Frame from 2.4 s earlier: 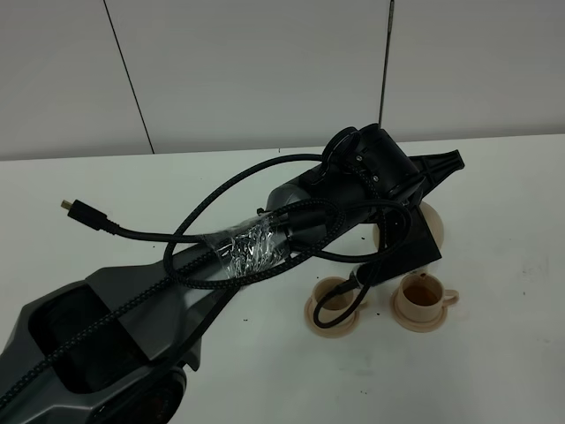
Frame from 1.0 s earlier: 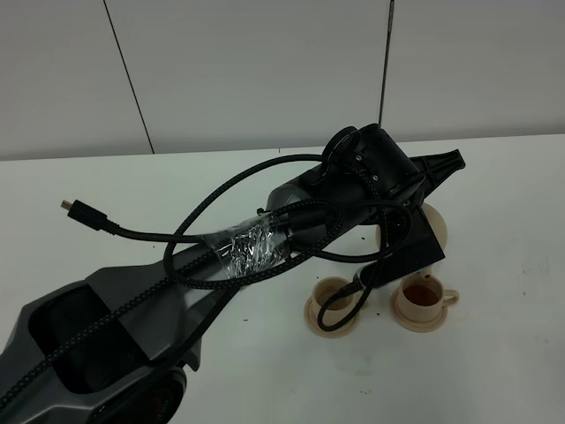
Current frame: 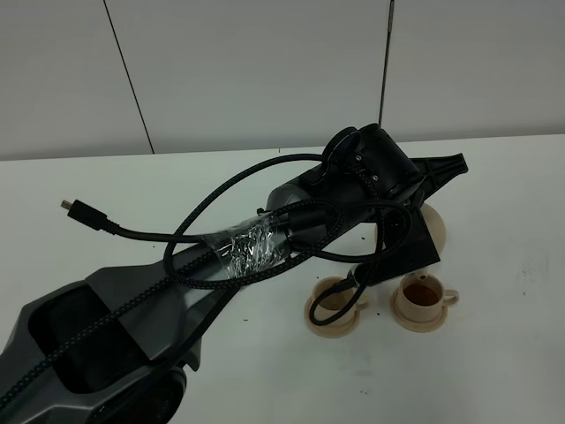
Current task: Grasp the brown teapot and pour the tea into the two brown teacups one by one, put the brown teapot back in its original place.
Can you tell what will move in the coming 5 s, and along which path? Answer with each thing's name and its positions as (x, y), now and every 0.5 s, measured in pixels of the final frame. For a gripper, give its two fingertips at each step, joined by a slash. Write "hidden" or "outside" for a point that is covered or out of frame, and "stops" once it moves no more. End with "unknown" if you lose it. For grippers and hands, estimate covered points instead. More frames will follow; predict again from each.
black robot gripper: (392, 200)/(399, 194) (396, 200)/(403, 194) (399, 200)/(406, 194) (398, 199)/(405, 193) (396, 197)/(404, 192) (396, 197)/(403, 192) (399, 198)/(406, 193) stops

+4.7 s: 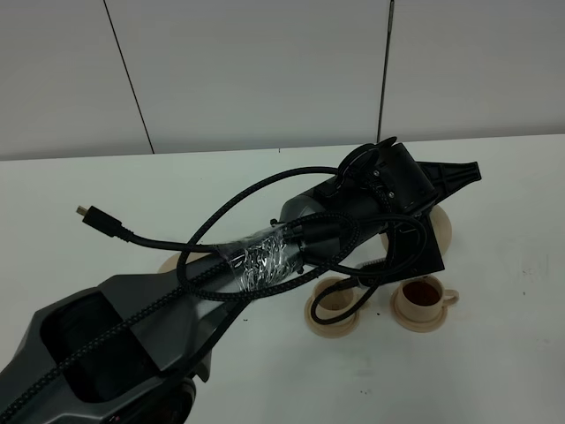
brown teapot: (416, 235) (420, 235) (420, 235) (421, 235) (421, 235) (422, 235) (417, 238) (410, 240) (400, 241) (399, 240) (396, 236)
black robot gripper: (401, 198)/(408, 193) (405, 198)/(412, 193) (405, 198)/(412, 193) (406, 198)/(413, 193) (406, 198)/(413, 193) (406, 198)/(413, 193) (400, 201)/(407, 196) (391, 205)/(398, 199) (379, 208)/(386, 202) (376, 208)/(383, 202) (369, 207)/(376, 201)

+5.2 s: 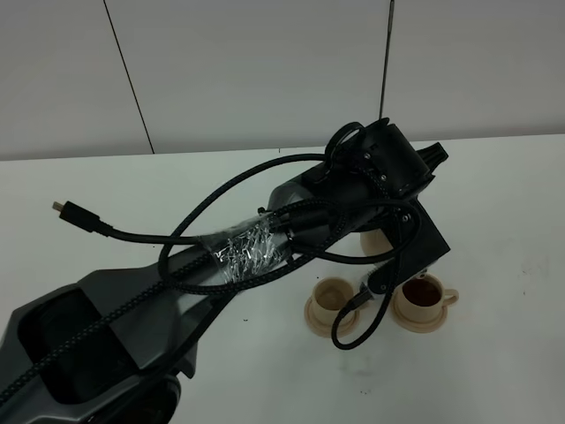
brown teapot: (395, 235) (383, 225) (385, 217) (378, 224) (364, 227) (359, 237) (362, 246) (364, 246) (364, 240) (356, 238) (348, 235)
black robot gripper: (366, 207)/(373, 201) (350, 202)/(355, 195) (347, 201)/(352, 193) (338, 216)/(340, 207) (323, 223)/(324, 214) (319, 230)/(321, 221) (322, 228)/(326, 220) (325, 225)/(330, 218) (323, 221)/(328, 214) (315, 220)/(320, 213) (306, 218)/(311, 211)

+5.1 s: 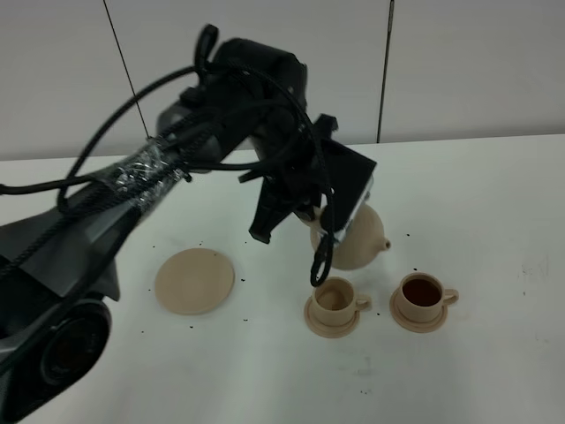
brown teapot: (347, 235) (314, 239) (281, 242) (267, 244) (267, 244) (266, 244) (263, 243) (273, 252) (279, 254) (283, 253) (287, 252)
black robot gripper: (305, 218)/(310, 211) (271, 223)/(276, 216) (237, 228)/(242, 221) (223, 230)/(228, 223) (222, 230)/(228, 223) (222, 230)/(227, 222) (220, 230)/(225, 223) (232, 238)/(237, 231) (240, 239)/(245, 232) (248, 236)/(253, 229) (256, 232)/(262, 225)

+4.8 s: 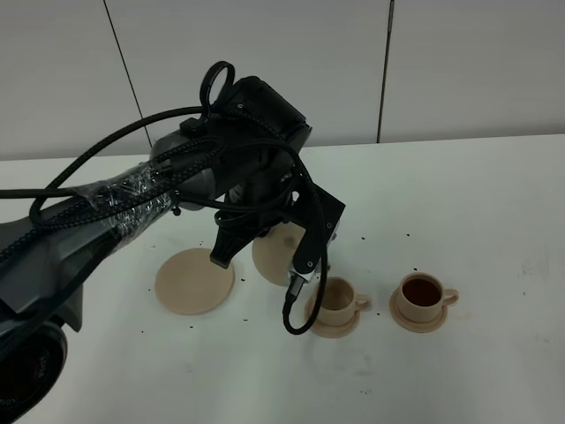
brown teapot: (288, 252) (286, 253) (287, 258) (289, 257) (292, 252) (296, 250) (298, 249) (299, 248) (302, 248) (305, 247) (308, 246)
black robot gripper: (255, 233)/(260, 226) (259, 230)/(264, 223) (263, 231)/(268, 224) (268, 227)/(273, 220) (275, 219)/(280, 212) (280, 216)/(285, 209) (282, 214)/(288, 207) (285, 213)/(290, 206) (289, 212)/(295, 205) (293, 211)/(298, 204) (297, 210)/(302, 203)

